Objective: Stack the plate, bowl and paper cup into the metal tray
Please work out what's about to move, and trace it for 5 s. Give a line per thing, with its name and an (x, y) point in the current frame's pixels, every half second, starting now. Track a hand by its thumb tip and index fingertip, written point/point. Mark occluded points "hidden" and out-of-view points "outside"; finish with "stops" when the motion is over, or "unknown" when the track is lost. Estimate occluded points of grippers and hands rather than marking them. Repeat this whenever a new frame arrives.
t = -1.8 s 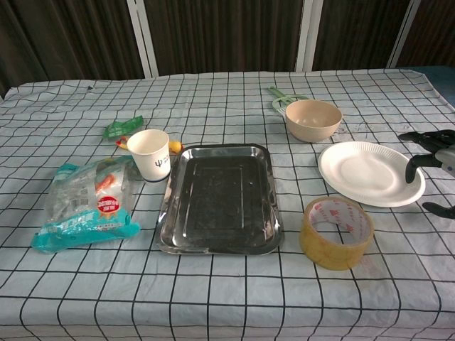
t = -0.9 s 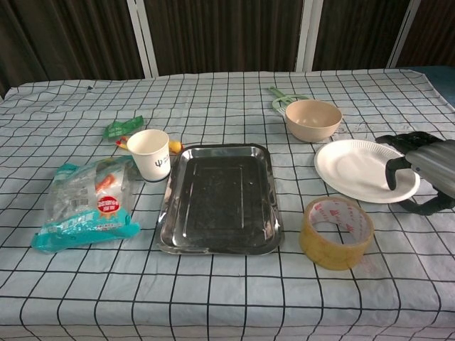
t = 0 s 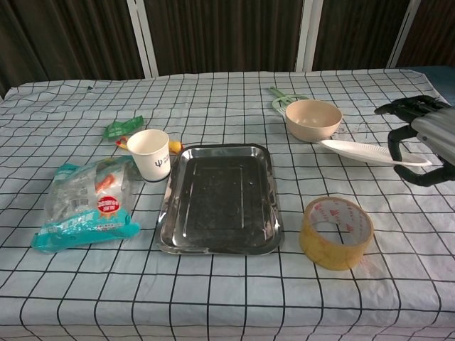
white paper plate: (375, 153) (299, 113) (245, 141) (216, 171) (211, 183) (214, 184) (217, 186) (221, 187) stops
beige bowl: (314, 121) (297, 113) (287, 115) (283, 117) stops
five-fingered robot hand: (395, 168)/(398, 161) (319, 130)/(321, 122) (266, 157)/(268, 149) (237, 189)/(239, 181) (231, 206)/(223, 191) (236, 208)/(208, 173) (238, 214)/(195, 162) (246, 217)/(198, 160) (240, 221)/(190, 160) (265, 178)/(216, 106) (305, 140)/(275, 90)

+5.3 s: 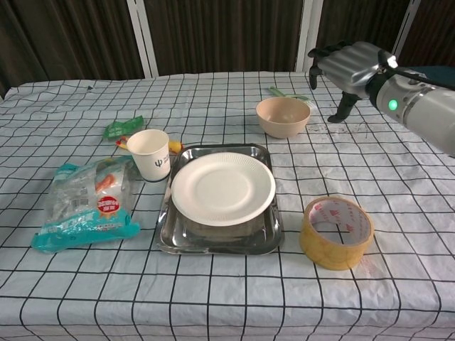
beige bowl: (283, 117) (283, 117) (283, 117) (290, 111) (264, 112) (224, 139) (215, 164) (214, 169) stops
five-fingered robot hand: (329, 120)/(314, 88) (301, 130)/(296, 113) (290, 132)/(289, 122) (293, 122)/(292, 112) (273, 126)/(271, 115) (241, 157)/(237, 145) (234, 182)/(230, 171) (237, 173)/(228, 162) (243, 157)/(225, 141) (197, 140)/(186, 124) (172, 154)/(163, 139)

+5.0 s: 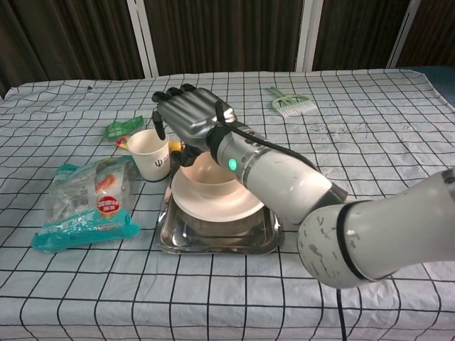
white paper cup: (150, 155) (150, 155) (155, 140) (173, 118) (214, 105) (225, 141) (220, 159) (214, 160) stops
five-fingered robot hand: (172, 154)/(163, 139) (156, 161)/(153, 151) (155, 155)/(158, 148) (176, 133)/(179, 126) (221, 120)/(223, 112) (231, 152)/(233, 144) (223, 170)/(224, 163) (223, 164)/(208, 150) (251, 157)/(216, 109) (321, 123)/(279, 51) outside

